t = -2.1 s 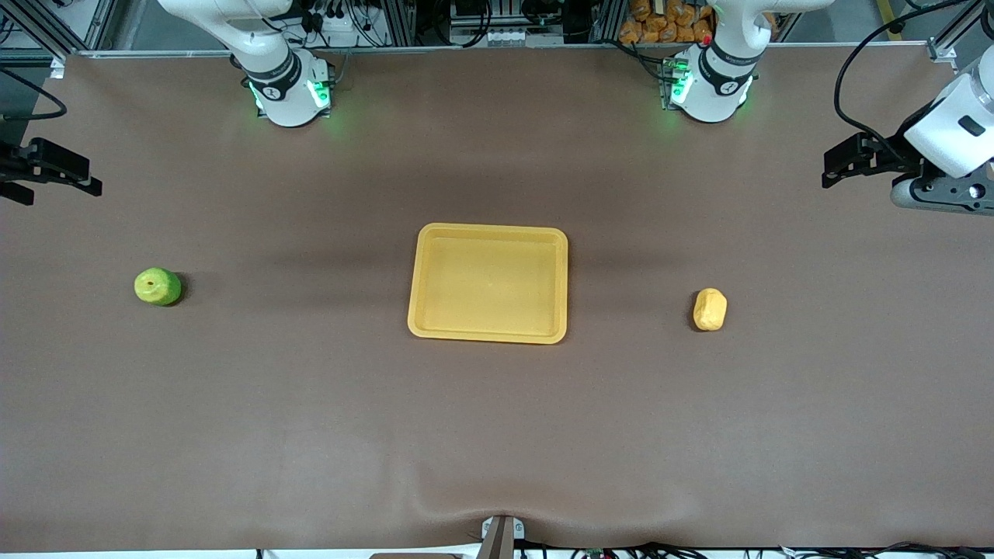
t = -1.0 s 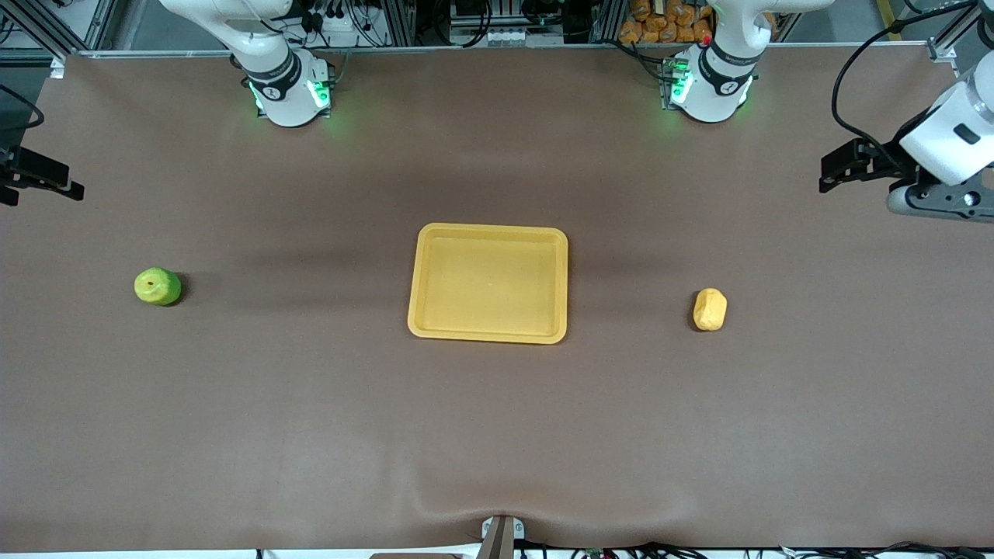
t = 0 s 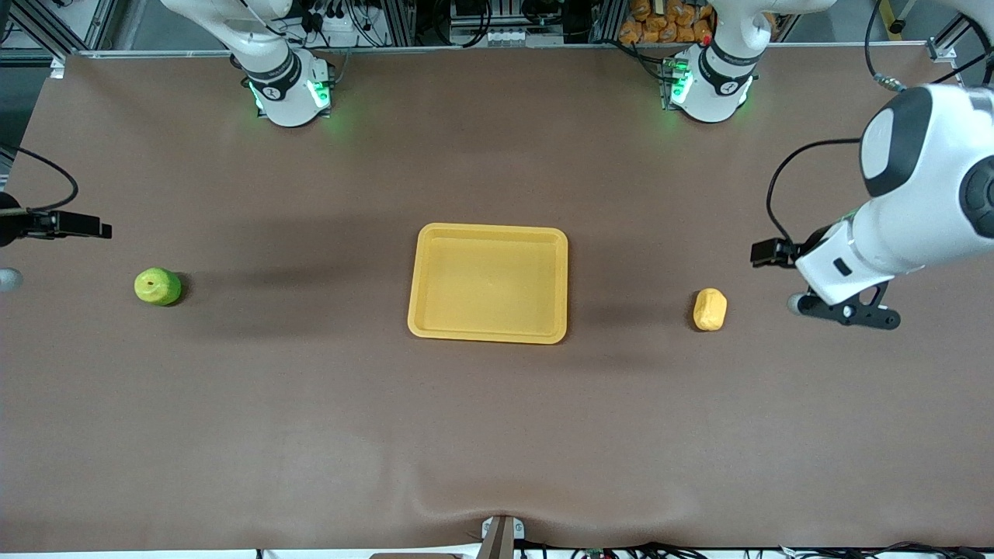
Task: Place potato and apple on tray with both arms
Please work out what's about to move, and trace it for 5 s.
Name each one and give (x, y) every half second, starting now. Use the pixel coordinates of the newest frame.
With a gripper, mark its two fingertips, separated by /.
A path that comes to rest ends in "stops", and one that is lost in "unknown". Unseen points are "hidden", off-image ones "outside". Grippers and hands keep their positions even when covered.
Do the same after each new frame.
yellow potato: (710, 309) (710, 309) (710, 309) (710, 309) (710, 309) (709, 310) (709, 313) (712, 317) (715, 321) (682, 319) hidden
robot's left gripper: (760, 265)/(816, 274) (752, 294)/(807, 303) (731, 308)/(780, 312) (728, 314)/(777, 319) (705, 319)/(750, 324) (692, 309)/(733, 315) (690, 309)/(731, 316) (696, 314)/(721, 318) (705, 328)/(732, 332) (678, 323)/(708, 325) (590, 309)/(619, 309)
robot's right gripper: (56, 232)/(109, 231) (65, 242)/(114, 245) (78, 264)/(122, 271) (109, 280)/(149, 287) (120, 280)/(160, 287) (130, 280)/(169, 286) (140, 281)/(176, 287) (142, 282)/(175, 287) (144, 283)/(178, 286) (146, 279)/(179, 281) (154, 274)/(186, 278)

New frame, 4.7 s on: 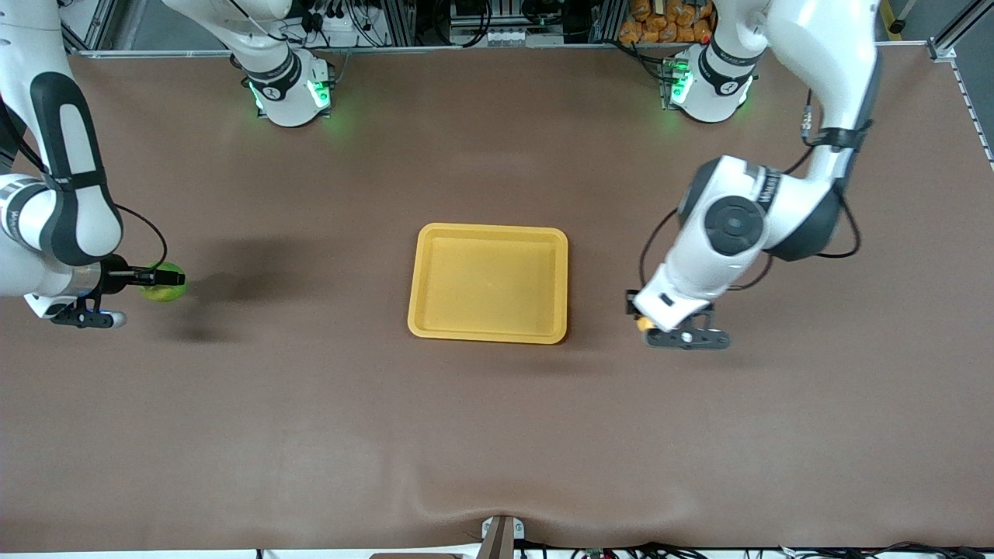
green apple: (163, 281) (173, 281) (191, 282) (218, 283) (259, 287) (305, 295) (350, 298) (394, 295) (419, 295) (435, 288) (441, 285)
yellow potato: (649, 315) hidden (548, 286) stops
robot's left gripper: (639, 318)/(669, 319) (551, 305)/(579, 303) (528, 294)/(554, 292) (531, 288)/(558, 286) (526, 295)/(567, 290) (600, 330)/(650, 321) (717, 340)/(772, 328) (776, 262)/(836, 252) (793, 201)/(857, 202) (831, 208)/(899, 216) (841, 188)/(910, 197)
robot's right gripper: (149, 277)/(180, 279) (158, 274)/(190, 279) (179, 274)/(210, 281) (208, 274)/(239, 284) (241, 275)/(273, 289) (293, 283)/(323, 301) (339, 287)/(366, 307) (385, 282)/(410, 304) (410, 282)/(434, 306) (428, 275)/(450, 299) (432, 271)/(454, 296)

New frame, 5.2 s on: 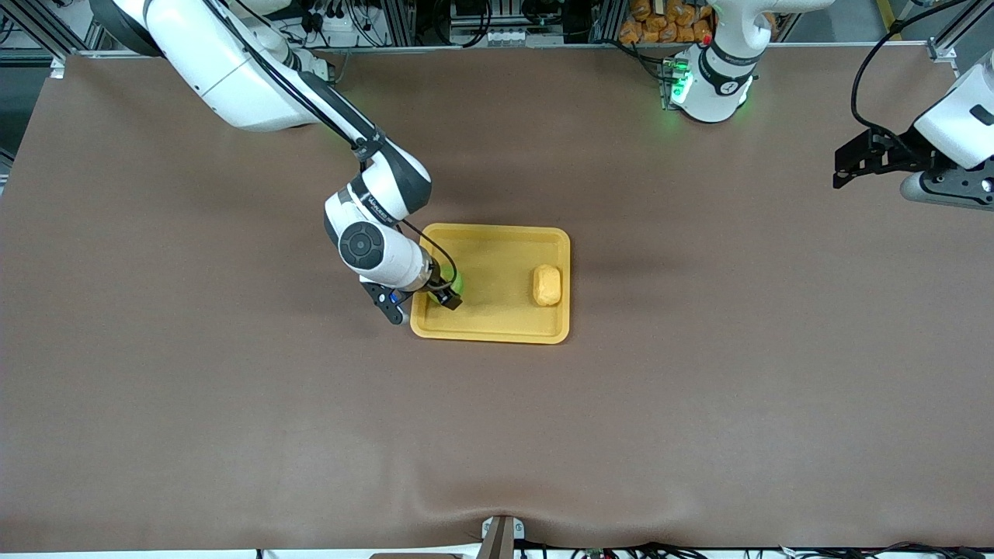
robot's right gripper: (431, 269)/(456, 298) (427, 269)/(453, 300) (402, 278)/(429, 313) (349, 276)/(373, 316) (291, 263)/(315, 306) (218, 251)/(248, 291) (110, 215)/(160, 241) (46, 176)/(105, 195) (31, 160)/(92, 175) (24, 176)/(85, 188) (19, 161)/(84, 172)

